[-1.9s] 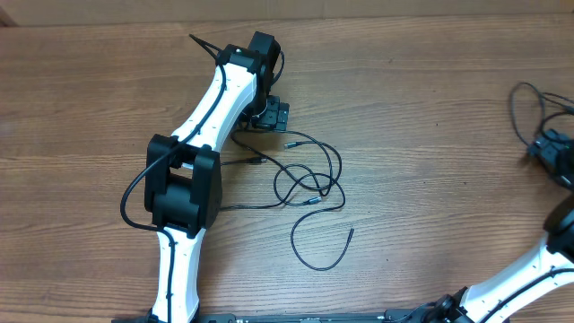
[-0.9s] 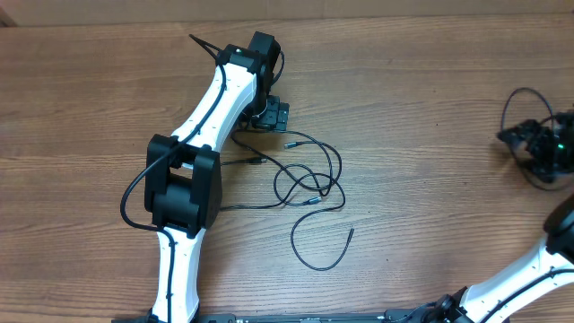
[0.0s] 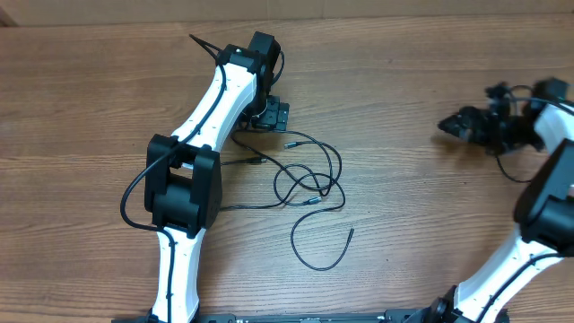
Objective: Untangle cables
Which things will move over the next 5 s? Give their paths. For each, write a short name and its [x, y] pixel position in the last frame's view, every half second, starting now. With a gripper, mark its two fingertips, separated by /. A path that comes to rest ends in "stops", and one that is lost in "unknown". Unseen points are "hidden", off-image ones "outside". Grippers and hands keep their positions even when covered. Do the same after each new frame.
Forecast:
black cable with silver plugs: [296, 165] [296, 165] [296, 165] [296, 165] [296, 165] [296, 165] [296, 165] [296, 165] [296, 165] [296, 169] [309, 167]
robot's right gripper: [441, 128]/[467, 138] [441, 135]/[480, 140] [466, 139]/[505, 148] [514, 151]/[554, 168] [510, 144]/[543, 162] [481, 121]/[505, 139] [409, 116]/[438, 115] [339, 151]/[357, 125] [317, 179]/[332, 154] [311, 165]/[311, 165] [326, 168]/[326, 168]

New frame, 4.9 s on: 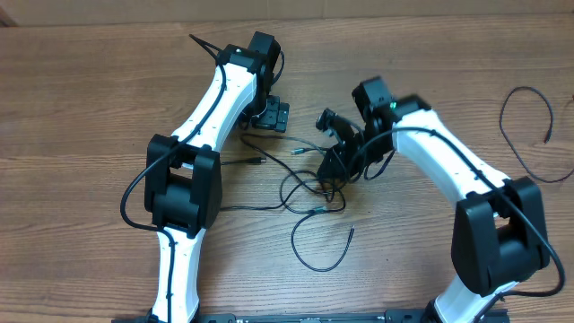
black cable with silver plugs: [302, 172] [335, 148] [368, 100] [449, 79] [519, 83] [519, 83] [520, 83] [521, 93] stops
black cable with black USB plug: [291, 207] [307, 201] stops
robot's right gripper: [321, 175]/[321, 175] [340, 121]/[340, 121] [395, 42]/[395, 42] outside outside outside outside [570, 24]/outside [489, 32]/[514, 50] [406, 76]/[426, 86] [379, 92]/[400, 93]

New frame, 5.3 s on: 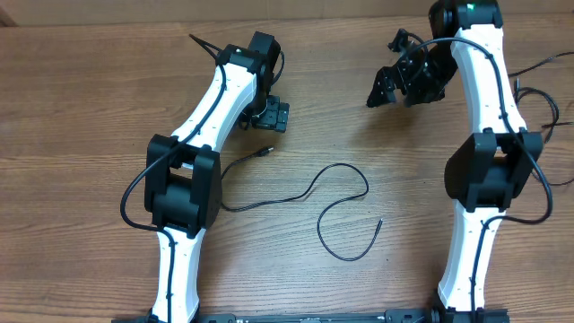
black cable with black USB plug: [307, 201] [307, 201] [307, 201] [297, 205] [344, 136] [407, 98] [494, 104] [561, 115] [547, 142] [538, 157] [538, 157]
robot's right gripper: [373, 105]/[404, 104] [386, 123]/[425, 119] [339, 174]/[370, 161] [335, 194]/[335, 194] [348, 137]/[348, 137] [489, 39]/[489, 39] outside outside outside outside [549, 40]/outside

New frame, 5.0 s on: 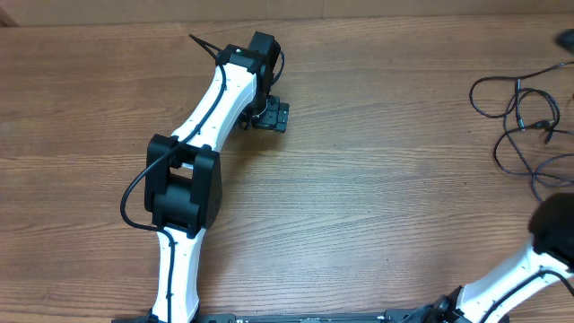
robot's left gripper: [238, 124]/[277, 129] [238, 124]/[277, 129] [238, 124]/[277, 129] [238, 124]/[277, 129] [238, 124]/[277, 128] [236, 124]/[276, 128] [234, 111]/[276, 116] [203, 71]/[258, 75] [151, 65]/[221, 70] [158, 105]/[215, 113] [142, 150]/[195, 154]
robot's right gripper: [549, 40]/outside [396, 35]/[442, 39] [363, 37]/[410, 33] stops

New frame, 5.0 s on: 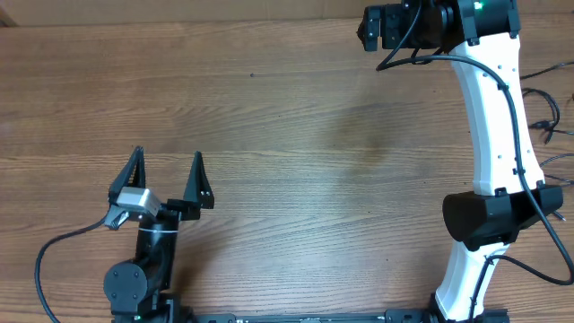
robot's left gripper: [142, 150]/[195, 154] [150, 178]/[198, 177] [150, 193]/[194, 186] stops
robot's right gripper: [363, 37]/[410, 33] [363, 37]/[410, 33] [363, 37]/[411, 33] [363, 37]/[411, 33] [363, 37]/[410, 33] [363, 37]/[411, 33] [364, 37]/[411, 33] [366, 37]/[413, 33] [372, 18]/[424, 11] [371, 76]/[418, 68] [385, 157]/[430, 145]

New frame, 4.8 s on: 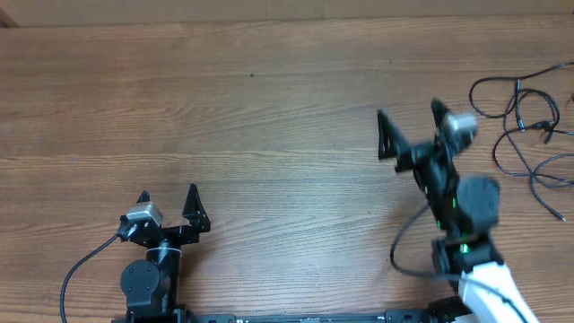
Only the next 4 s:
robot's right gripper: [384, 121]/[431, 110] [385, 170]/[429, 159] [396, 186]/[439, 182] [409, 183]/[456, 178] [409, 184]/[458, 177] stops

